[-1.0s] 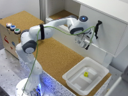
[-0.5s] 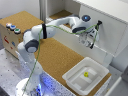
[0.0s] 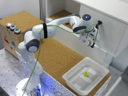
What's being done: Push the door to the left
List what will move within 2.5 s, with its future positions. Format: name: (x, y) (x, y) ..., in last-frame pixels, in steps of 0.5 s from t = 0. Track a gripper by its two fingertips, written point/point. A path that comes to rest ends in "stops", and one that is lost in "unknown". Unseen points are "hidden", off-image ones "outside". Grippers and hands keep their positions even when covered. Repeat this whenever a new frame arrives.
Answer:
gripper: (94, 39)/(87, 36) (95, 36)/(88, 33) (96, 35)/(90, 32) (98, 35)/(91, 31) (99, 35)/(92, 31) (97, 34)/(93, 31)

